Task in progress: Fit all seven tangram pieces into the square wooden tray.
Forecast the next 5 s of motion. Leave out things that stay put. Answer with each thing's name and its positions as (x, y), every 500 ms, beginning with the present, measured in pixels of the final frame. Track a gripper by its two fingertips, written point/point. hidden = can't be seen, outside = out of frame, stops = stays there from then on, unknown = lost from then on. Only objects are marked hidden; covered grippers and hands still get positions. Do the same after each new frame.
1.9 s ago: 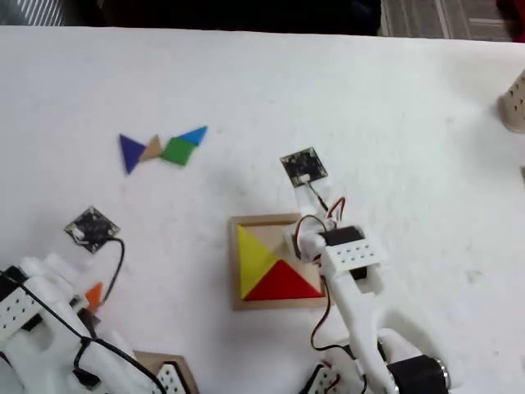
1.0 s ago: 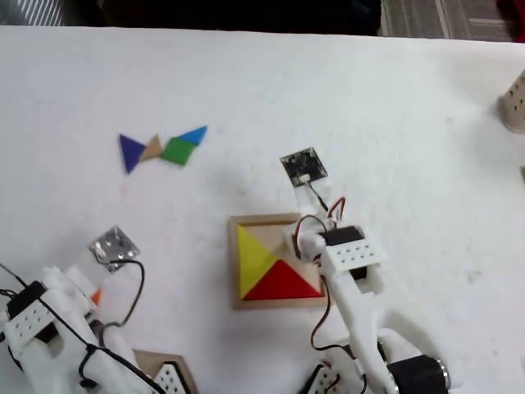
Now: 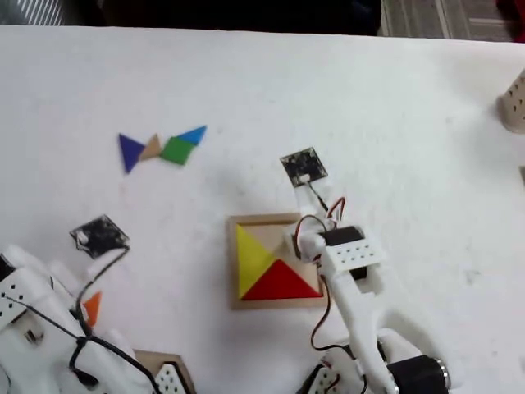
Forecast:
orange parallelogram piece: (89, 310) hidden hidden (75, 250) (142, 213) (202, 196) (240, 209) (255, 222) (266, 232) (277, 242) (279, 244)
left gripper: (77, 306)/(90, 323) (62, 284)/(80, 291) (48, 261)/(71, 259) (64, 245)/(87, 235) (141, 221)/(165, 217) (195, 207)/(219, 210) (233, 202)/(255, 205) (249, 211)/(275, 211) (260, 222)/(292, 221) (272, 233)/(309, 230) (274, 237)/(306, 235)
right gripper: (310, 236)/(295, 241) (310, 236)/(295, 241) (310, 236)/(295, 241) (310, 236)/(295, 241) (331, 234)/(316, 237) (346, 230)/(332, 232) (365, 235)/(350, 235) stops

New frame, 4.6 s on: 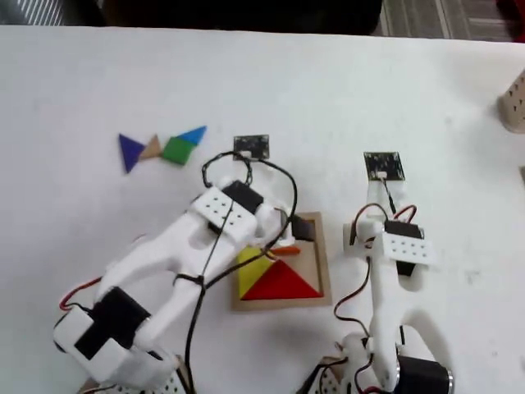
orange parallelogram piece: (279, 244) (279, 244) (280, 245) (280, 245) (279, 244) (273, 241) (272, 241) (274, 244) (286, 257) (298, 269) (298, 268)
left gripper: (274, 236)/(313, 232) (274, 238)/(305, 236) (275, 240)/(297, 240) (279, 244)/(297, 246) (273, 237)/(291, 239) (260, 229)/(277, 231) (256, 231)/(273, 232) (260, 233)/(278, 234) (274, 246)/(292, 249) (288, 258)/(306, 264) (296, 264)/(312, 271)

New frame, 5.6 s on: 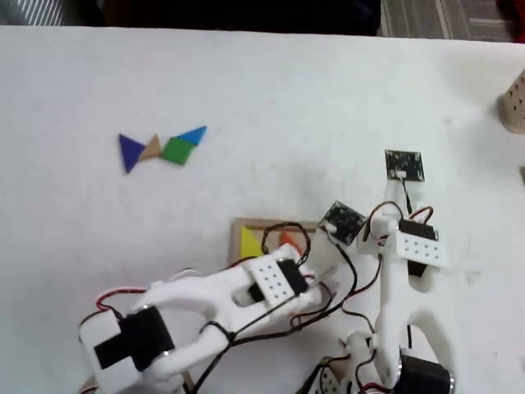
orange parallelogram piece: (291, 258) (291, 261) (291, 264) (308, 275) (313, 277) (313, 284) (312, 292) (311, 296) (311, 296) (312, 298) (314, 300)
square wooden tray: (280, 268) (280, 268) (280, 268) (280, 268) (280, 268) (280, 271) (280, 276) (281, 279) (281, 279) (283, 280) (285, 282)
large red triangle: (278, 291) (278, 291) (278, 291) (278, 291) (278, 291) (277, 294) (276, 299) (276, 302) stops
left gripper: (308, 291)/(321, 303) (284, 257)/(300, 264) (272, 244)/(290, 249) (292, 264)/(308, 271) (295, 270)/(310, 278) (298, 271)/(314, 280) (303, 273)/(318, 282) (309, 272)/(324, 282) (300, 268)/(316, 276) (294, 285)/(309, 295) (289, 275)/(304, 285)

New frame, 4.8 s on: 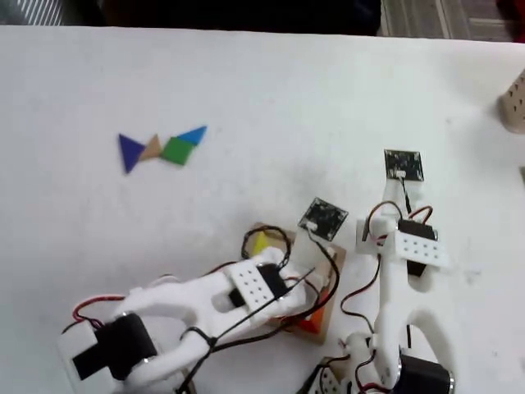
green square piece: (177, 151) (177, 151) hidden hidden (177, 151) (175, 161) (173, 168) (172, 169) (171, 172) (165, 182) (165, 182)
small blue triangle: (194, 135) (194, 135) (194, 135) (194, 135) (194, 135) (198, 146) (201, 154) stops
left gripper: (299, 292)/(313, 303) (273, 248)/(289, 258) (208, 198)/(240, 201) (149, 148)/(199, 144) (138, 138)/(187, 131) (135, 134)/(184, 142) (136, 134)/(184, 158) (137, 134)/(184, 156) (136, 135)/(181, 153) (135, 136)/(170, 164) (135, 138)/(168, 157)

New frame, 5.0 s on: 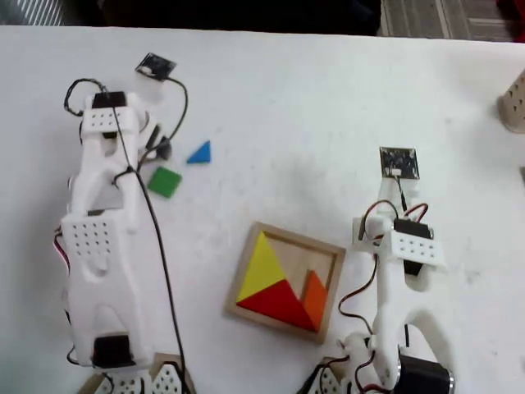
small tan triangle: (148, 155) (153, 158) (157, 160) (161, 163) hidden (162, 173) stops
green square piece: (165, 182) (165, 186) (165, 189) (165, 193) (168, 201) (167, 201) (167, 201) (167, 202) (170, 207) stops
left gripper: (135, 138)/(168, 157) (141, 141)/(170, 160) (147, 143)/(173, 162) (153, 146)/(175, 165) (156, 146)/(178, 172) (148, 151)/(169, 184) (144, 152)/(164, 187) (139, 152)/(158, 191) (146, 156)/(161, 193) (155, 161)/(163, 188) (157, 162)/(164, 188)

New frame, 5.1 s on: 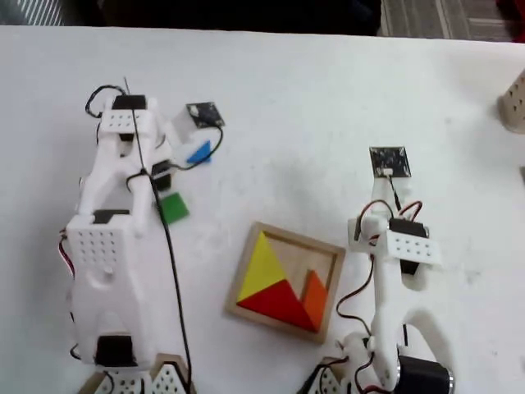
small tan triangle: (161, 175) hidden hidden hidden hidden hidden hidden (260, 295) (262, 294) hidden hidden
left gripper: (157, 162)/(164, 189) (182, 189)/(190, 213) (207, 216)/(215, 238) (232, 244)/(241, 262) (240, 257)/(250, 274) (249, 271)/(259, 285) (254, 283)/(264, 297) (249, 289)/(257, 304) (253, 287)/(262, 302) (261, 284)/(270, 298) (271, 286)/(280, 301)
right gripper: (372, 233)/(357, 231) (372, 233)/(357, 231) (372, 233)/(357, 231) (372, 233)/(357, 231) (375, 234)/(361, 232) (379, 234)/(364, 233) stops

